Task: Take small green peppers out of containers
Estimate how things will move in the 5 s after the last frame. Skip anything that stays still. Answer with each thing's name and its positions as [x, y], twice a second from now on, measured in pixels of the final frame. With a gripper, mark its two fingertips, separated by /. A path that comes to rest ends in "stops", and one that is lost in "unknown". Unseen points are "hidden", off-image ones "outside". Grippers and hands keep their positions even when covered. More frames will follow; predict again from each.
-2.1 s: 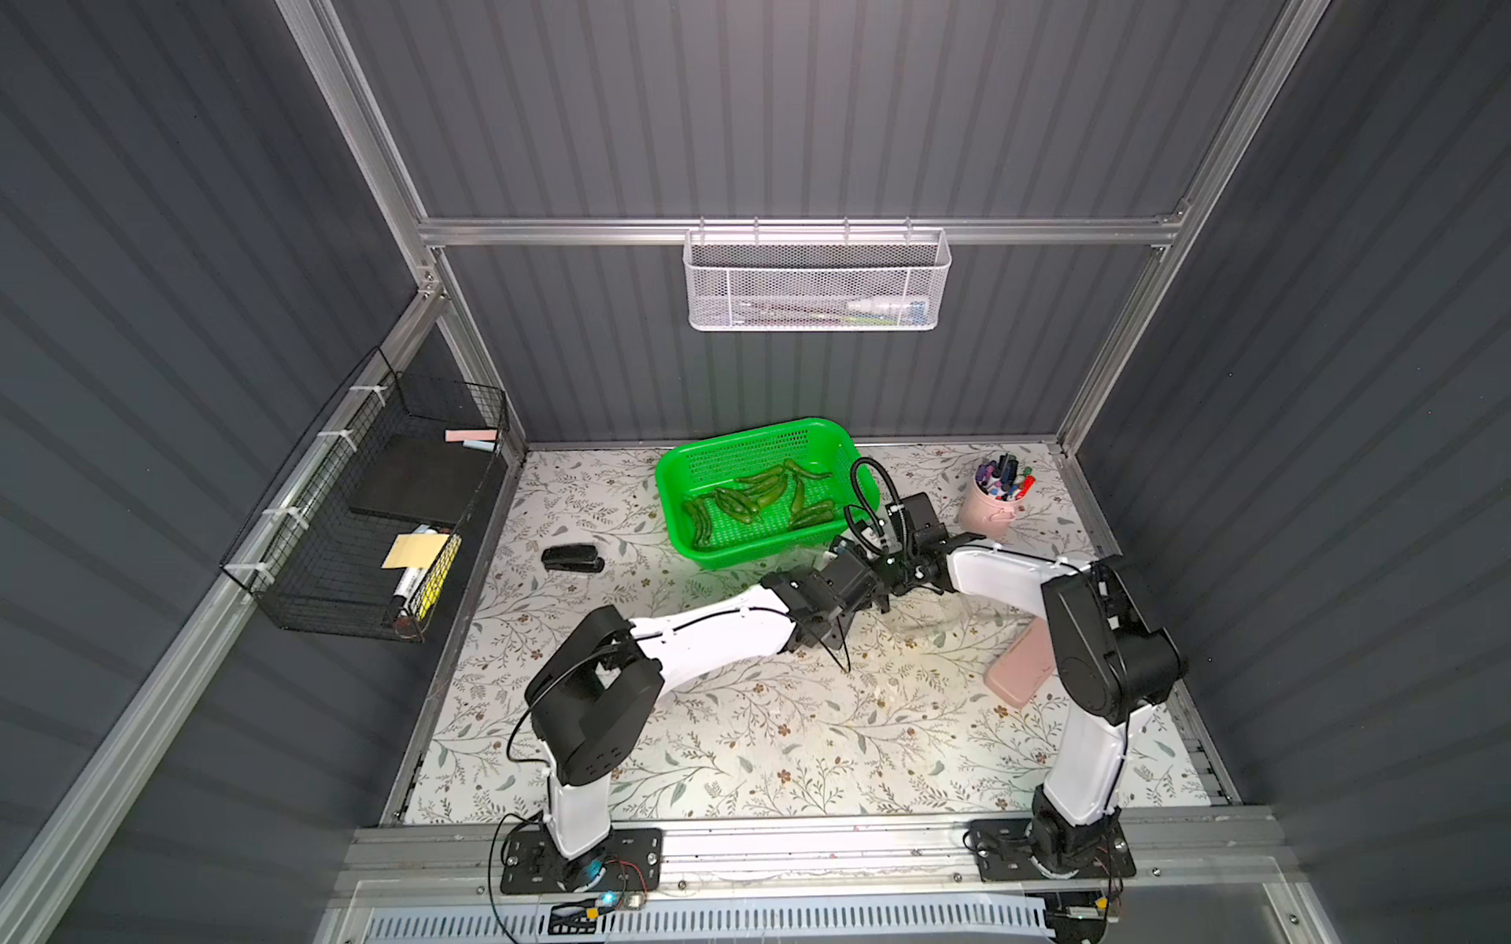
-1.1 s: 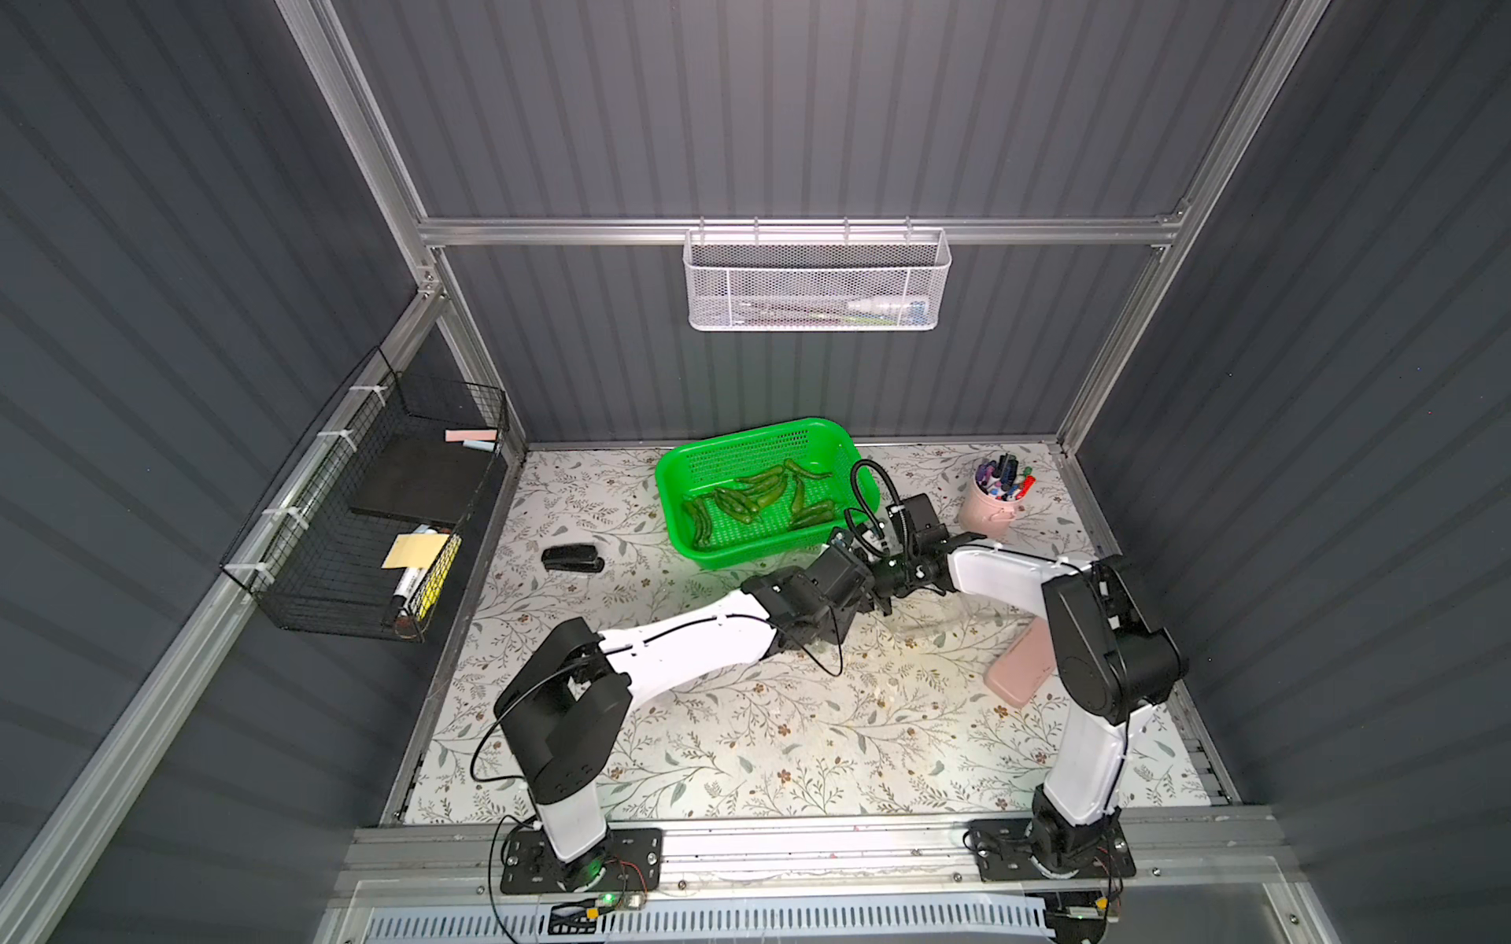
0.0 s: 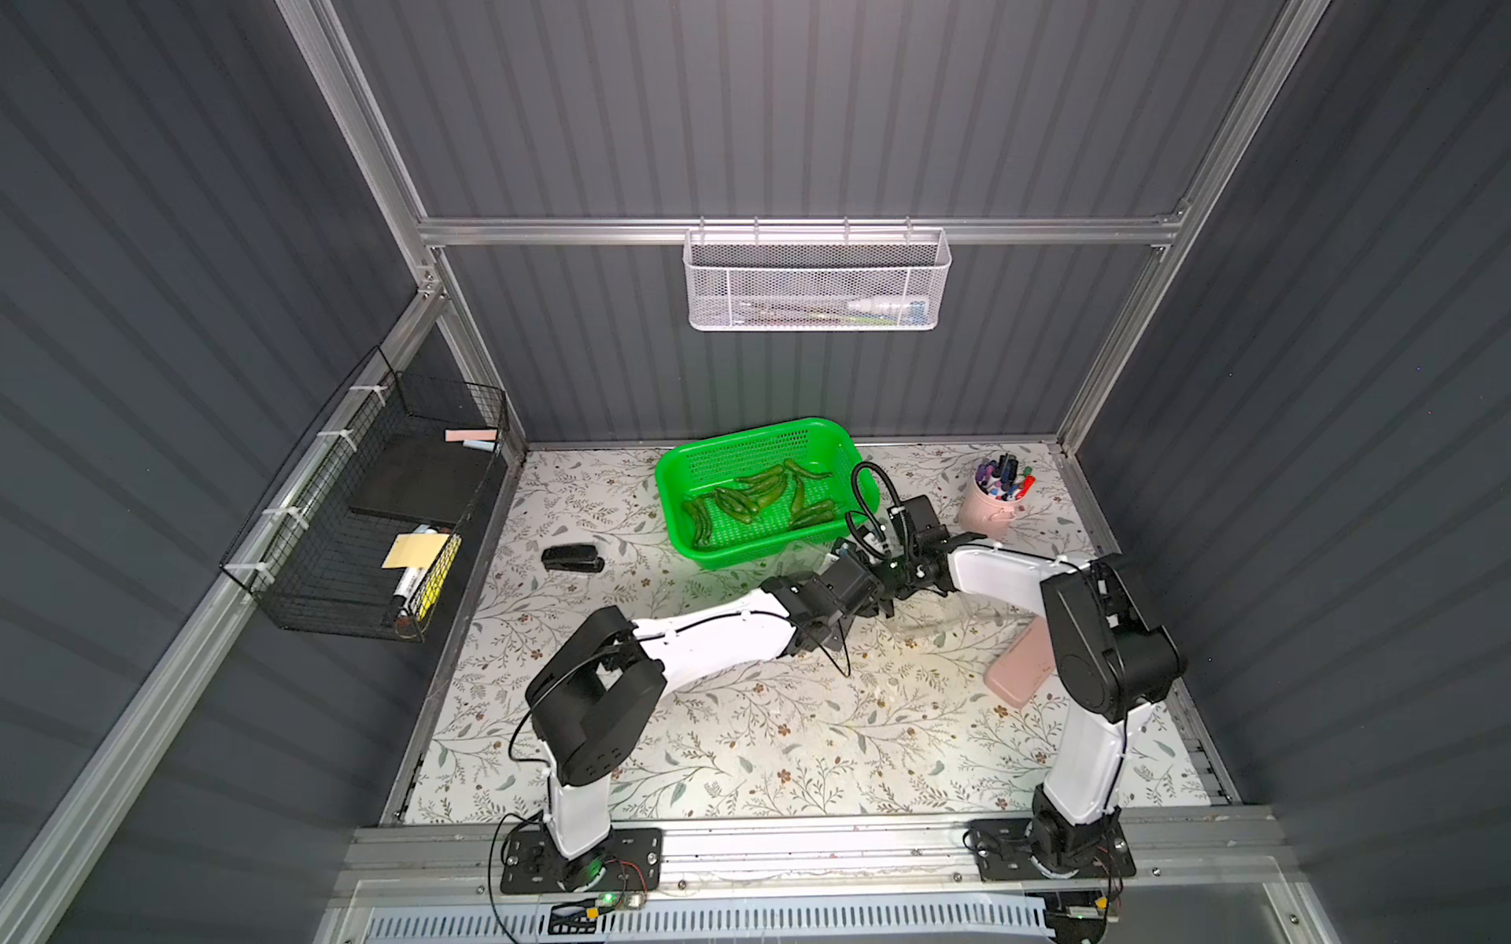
clear plastic clamshell container: [845, 604] [845, 604] [845, 604] [845, 604] [845, 604] [841, 607] [826, 611] [807, 615] [789, 619] [770, 623] [765, 624]
robot's left gripper: [818, 607]/[820, 608] [817, 609]/[818, 609] [817, 607]/[818, 607] [818, 607]/[819, 607] [818, 605]/[819, 605] [811, 587]/[812, 587] [807, 572]/[807, 572] [816, 572]/[816, 572] [794, 575]/[794, 575] [764, 590]/[780, 589] [727, 605]/[753, 600]
robot's right gripper: [818, 600]/[824, 606] [819, 600]/[830, 610] [835, 600]/[849, 611] [830, 610]/[843, 620] [829, 610]/[842, 620] [836, 619]/[849, 627] [838, 625]/[855, 634] [848, 609]/[868, 616] [821, 603]/[837, 607] [810, 618]/[827, 620] [810, 619]/[812, 619]

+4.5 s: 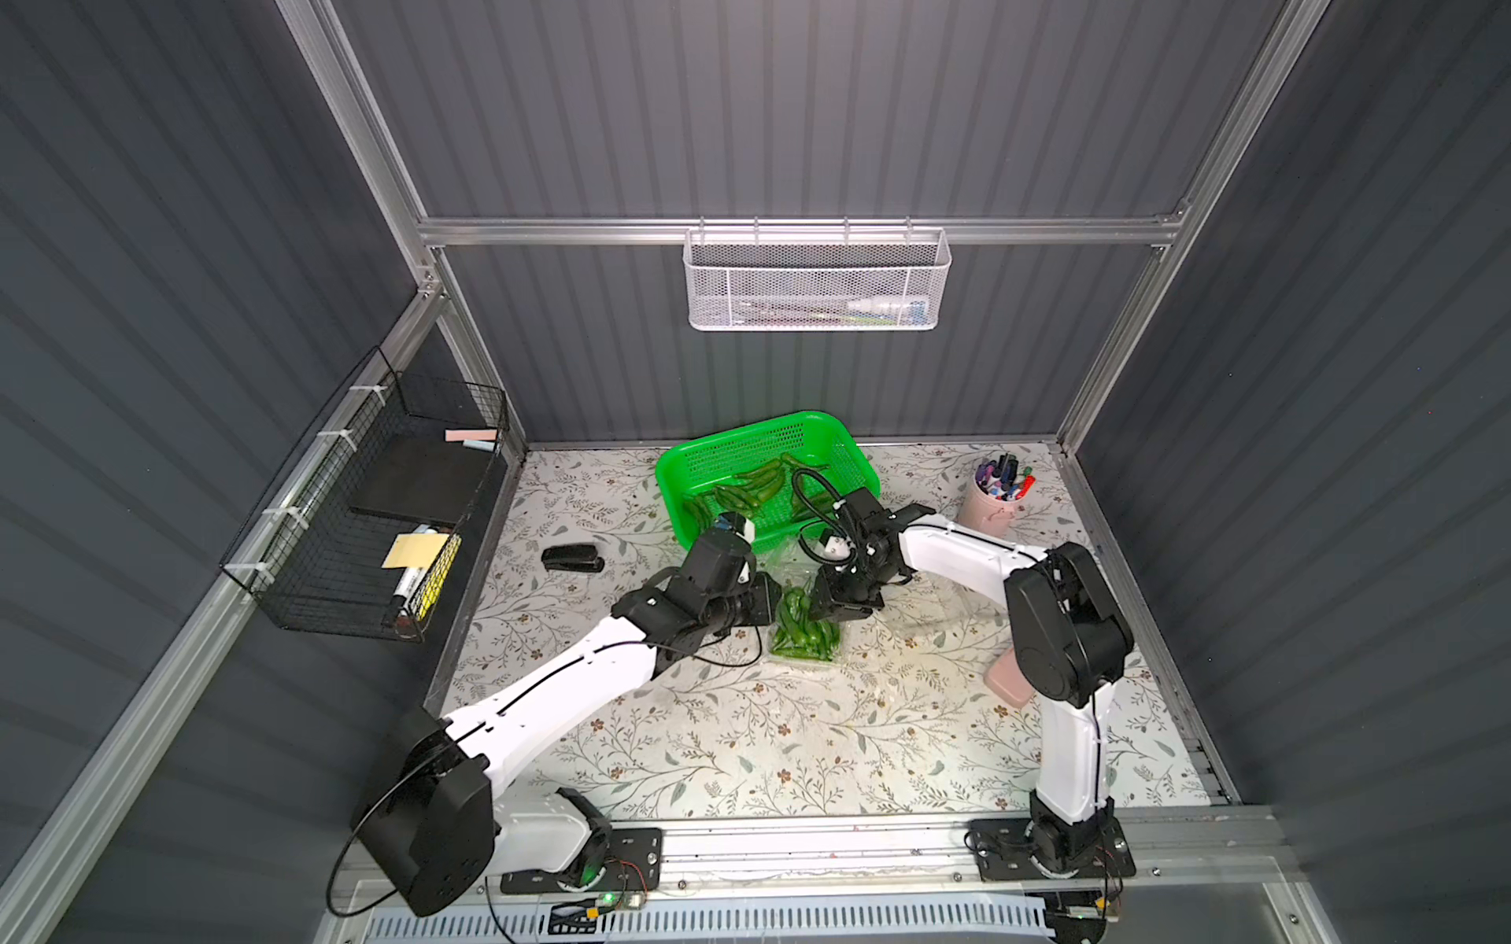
small green pepper: [810, 621] [807, 621] [803, 621] [803, 621] [803, 621] [803, 623] [798, 623] [803, 514] [810, 491] stops
robot's left gripper: [764, 590]/[780, 589] [727, 605]/[753, 600] [708, 615]/[747, 606] [692, 614]/[741, 600] [650, 602]/[707, 580] [658, 571]/[717, 553] [667, 568]/[725, 553] [685, 571]/[742, 559] [750, 600]/[801, 604] [766, 631]/[800, 636] [781, 632]/[794, 634]
robot's right gripper: [810, 618]/[827, 620] [810, 619]/[812, 619] [809, 570]/[809, 570] [786, 592]/[801, 593] [791, 628]/[798, 627] [783, 631]/[798, 629] [785, 630]/[788, 629] [796, 514]/[798, 514] [807, 473]/[829, 481] [838, 539]/[856, 545] [844, 548]/[860, 553]

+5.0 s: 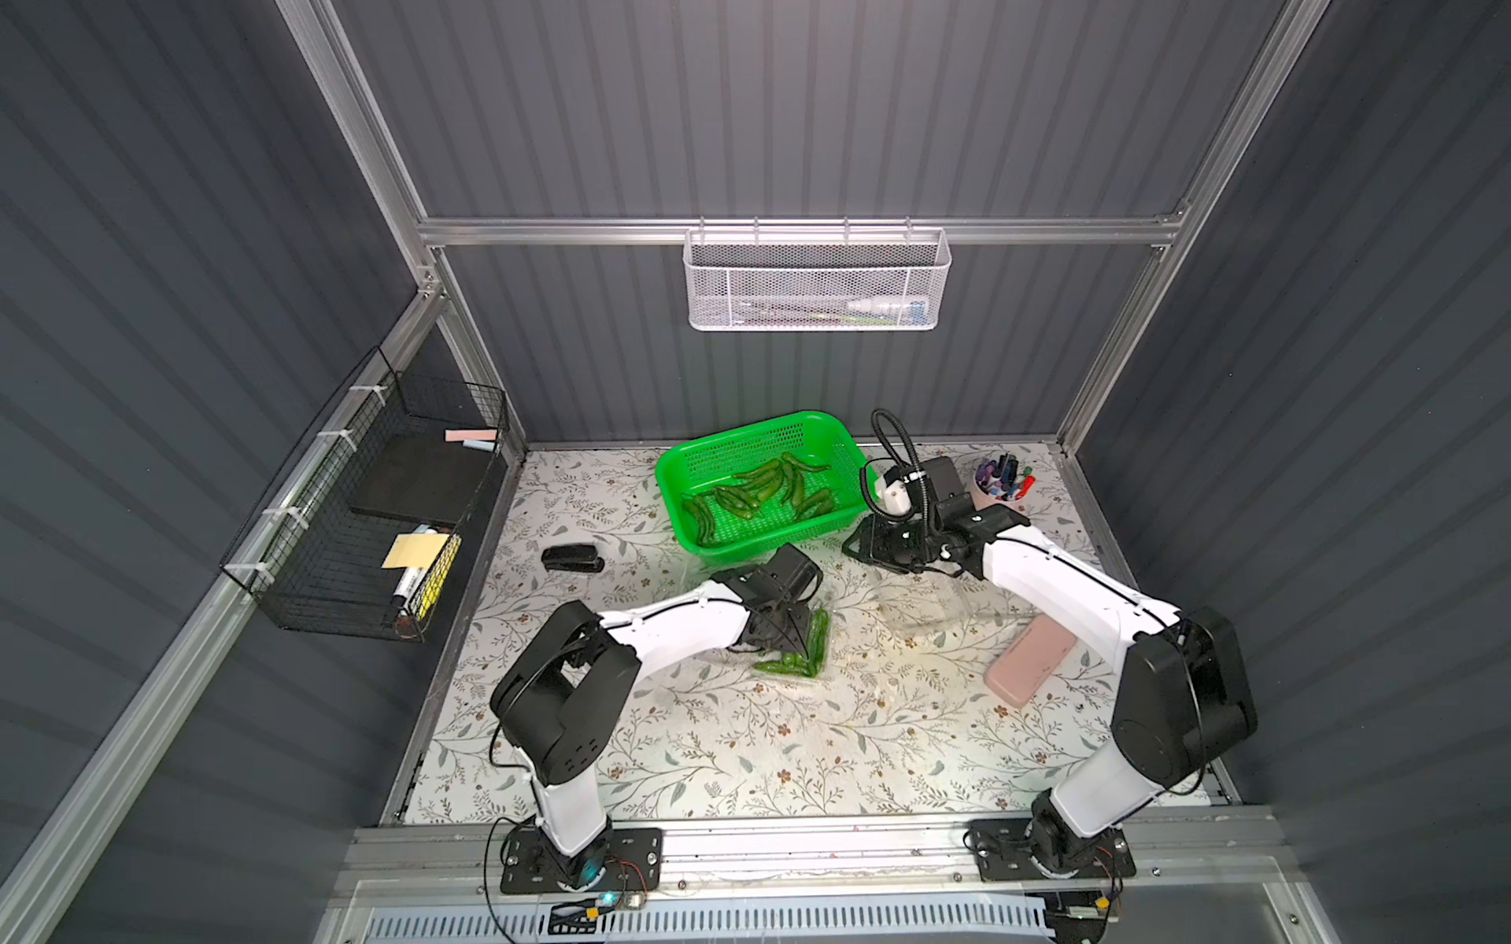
small green pepper: [779, 644] [768, 587] [757, 530] [753, 490] [746, 503] stops
small green pepper: hidden hidden hidden [796, 640] [796, 640] [796, 640] [797, 639] [805, 589] [812, 502] [802, 479] [789, 479]
robot's left gripper: [781, 632]/[794, 634] [787, 626]/[793, 627] [804, 560]/[810, 560] [749, 435]/[755, 435] [705, 466]/[755, 458] [682, 504]/[733, 490] [678, 519]/[728, 502] [686, 524]/[736, 509] [683, 552]/[733, 534] [716, 547]/[768, 538] [799, 612]/[840, 622]
robot's right gripper: [844, 548]/[860, 553] [845, 550]/[863, 555] [847, 549]/[865, 555] [846, 557]/[865, 562] [793, 625]/[813, 622] [786, 620]/[809, 616] [788, 621]/[797, 620] [793, 601]/[797, 600] [809, 459]/[812, 460] [811, 469]/[835, 476] [860, 516]/[885, 523]

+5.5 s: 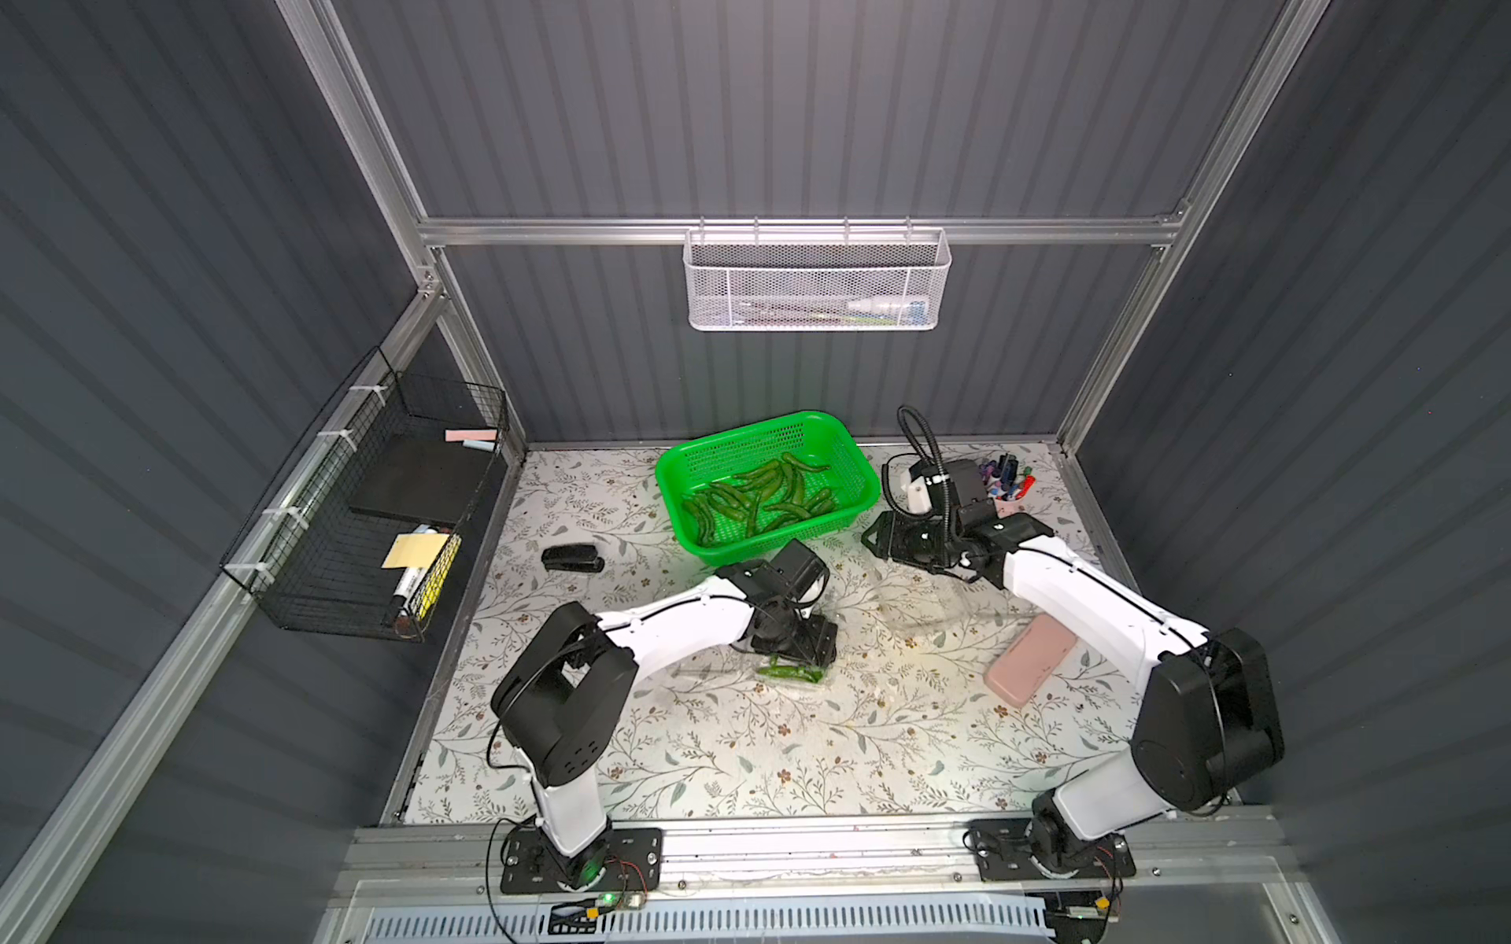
small green pepper: hidden hidden hidden [789, 647] [789, 647] [788, 647] [787, 644] [790, 612] [773, 531] [748, 505] [748, 510]
robot's left gripper: [796, 648]/[835, 658] [793, 670]/[822, 675] [788, 648]/[823, 655] [770, 625]/[809, 629] [760, 615]/[797, 630] [768, 634]/[798, 652] [777, 637]/[791, 646] [801, 596]/[808, 600] [753, 451]/[761, 451] [707, 484]/[753, 475] [696, 506]/[742, 493]
robot's right gripper: [864, 538]/[888, 545] [862, 540]/[886, 546] [861, 545]/[885, 551] [860, 547]/[883, 552] [859, 547]/[882, 553] [859, 547]/[882, 553] [859, 547]/[882, 553] [859, 548]/[883, 554] [852, 552]/[876, 557] [777, 600]/[798, 597] [776, 617]/[793, 612]

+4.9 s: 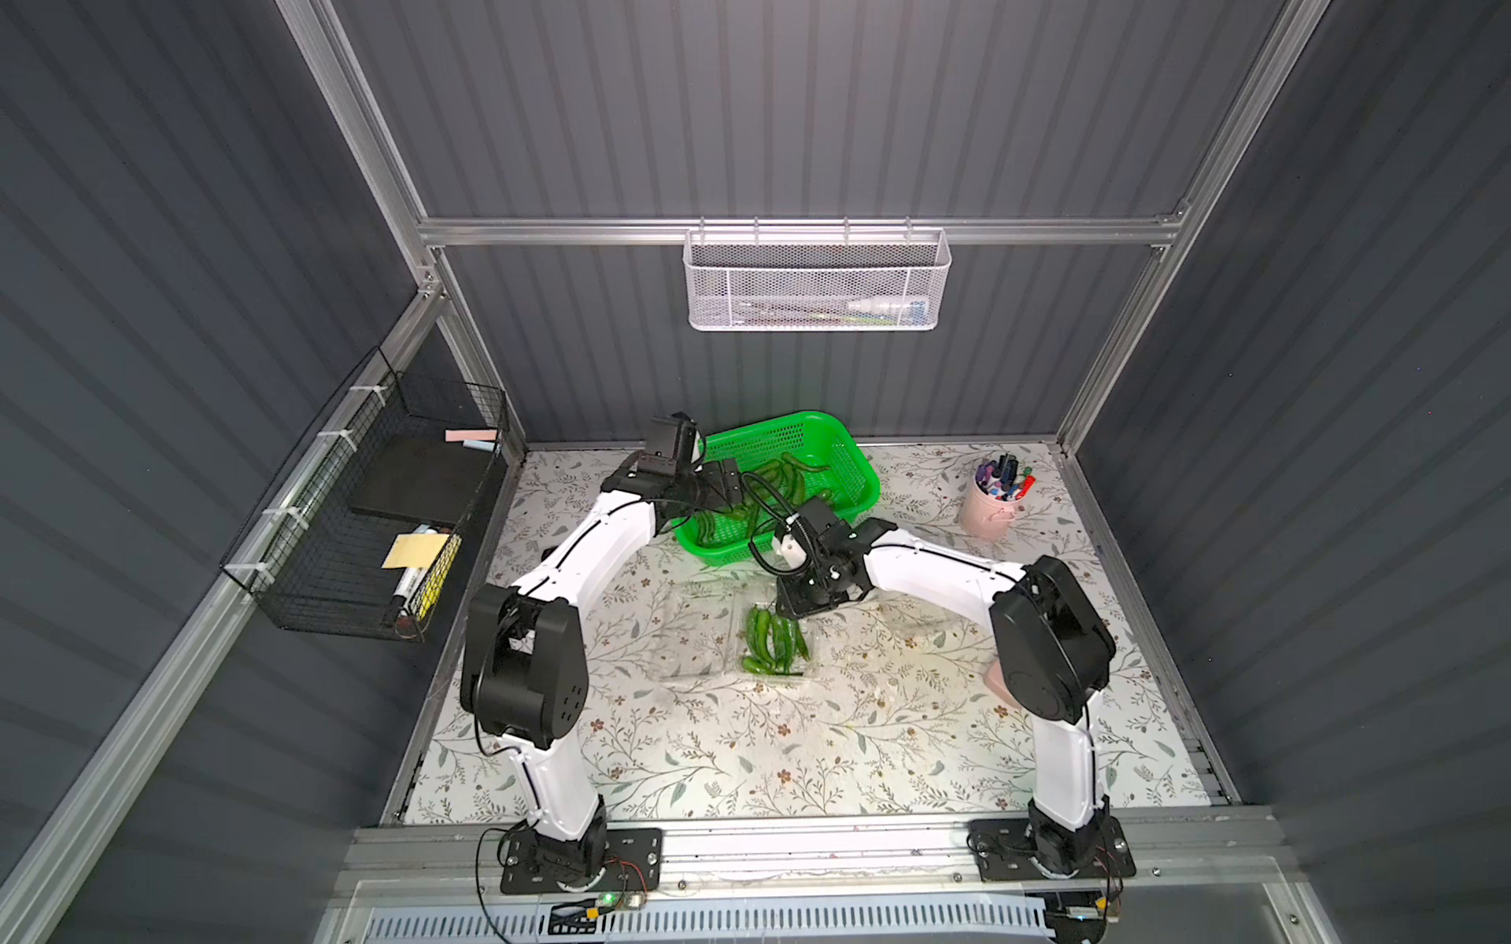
small green pepper: [777, 637] [777, 637] [784, 599] [794, 483] [784, 491] stops
small green pepper: [765, 640] [765, 640] [777, 640] [777, 640] [777, 640] [777, 640] hidden hidden [816, 606] [804, 614] [797, 614]
robot's left gripper: [697, 493]/[743, 481] [696, 510]/[742, 497] [695, 516]/[740, 503] [710, 542]/[759, 533] [781, 612]/[821, 617] [778, 633]/[801, 636] [780, 652]/[790, 654] [794, 630]/[800, 632] [802, 624]/[808, 626] [789, 634]/[795, 636] [778, 634]/[784, 637]
robot's right gripper: [777, 612]/[795, 607] [779, 622]/[784, 621] [781, 569]/[786, 567] [794, 455]/[811, 463] [830, 487]/[848, 494] [844, 529]/[862, 534] [844, 529]/[861, 534] [844, 529]/[861, 534] [843, 530]/[860, 535] [811, 557]/[825, 559] [802, 586]/[814, 587]

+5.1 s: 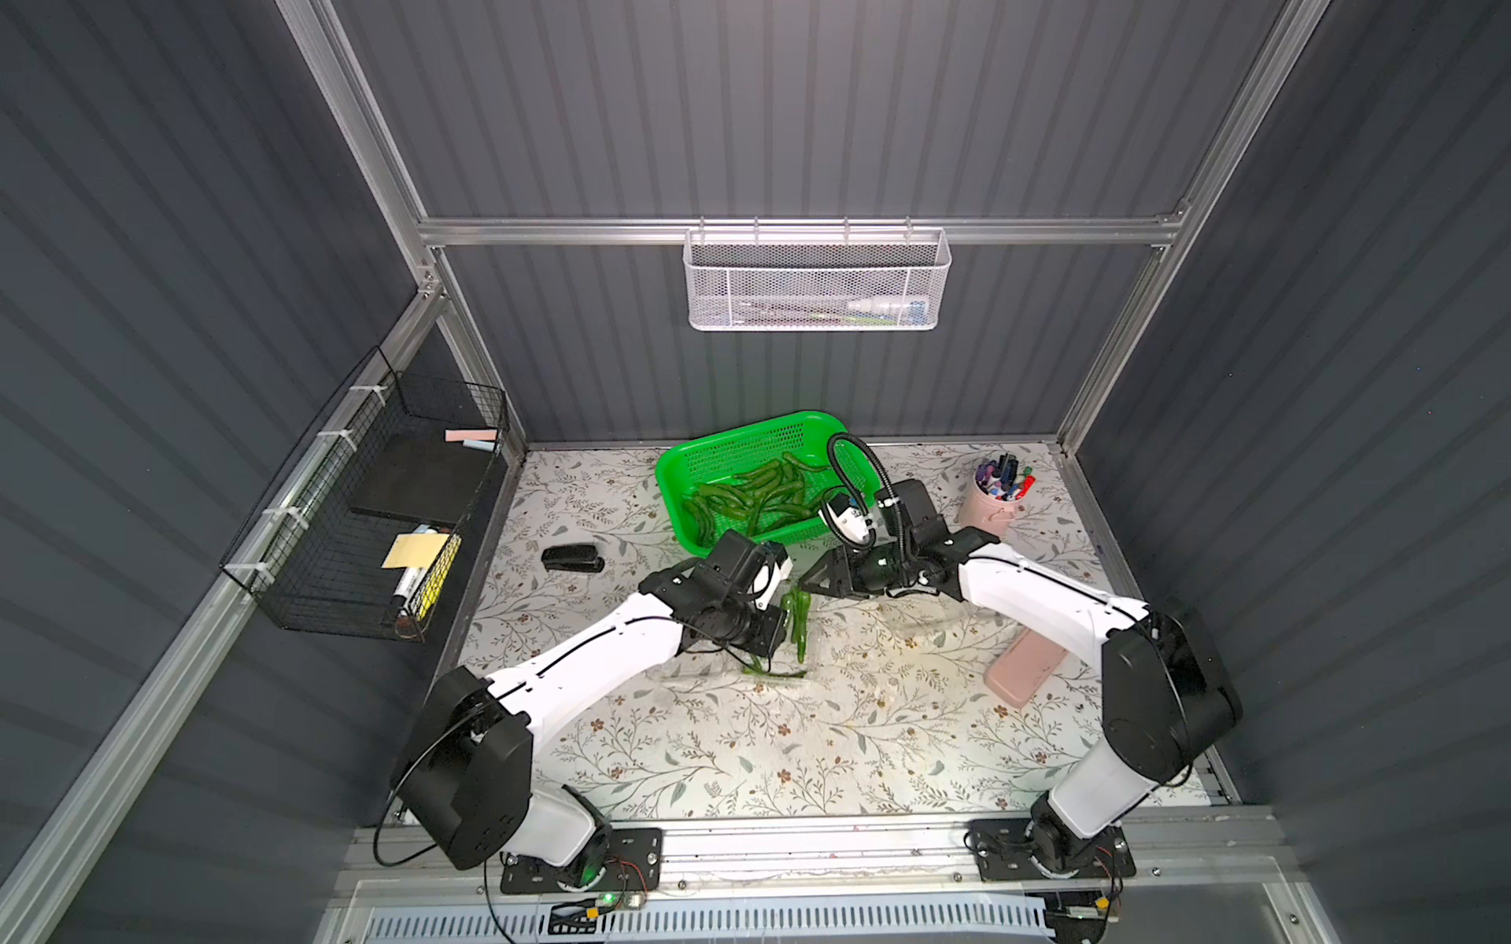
small green pepper: [800, 623] [789, 608] [792, 609] [806, 616] [805, 623] [798, 621] [795, 617] [793, 602] [795, 562] [822, 485] [807, 493]
small green pepper: [796, 614] [786, 606] [788, 608] [800, 613] [798, 616] [789, 620] [786, 626] [784, 632] [784, 635] [781, 613] [781, 548]
robot's left gripper: [779, 634]/[784, 636] [778, 635]/[784, 637] [736, 612]/[787, 625] [744, 607]/[792, 620] [751, 602]/[800, 618] [775, 610]/[798, 622] [778, 609]/[790, 616] [785, 605]/[794, 610] [785, 609]/[794, 613] [778, 591]/[787, 595] [761, 502]/[770, 501]
robot's right gripper: [800, 586]/[810, 587] [795, 591]/[795, 591] [801, 607]/[801, 607] [828, 594]/[828, 594] [820, 593]/[820, 593] [804, 596]/[804, 596] [807, 591]/[807, 591] [812, 580]/[812, 580] [805, 536]/[805, 536] [823, 460]/[841, 467] [835, 536]/[856, 539]

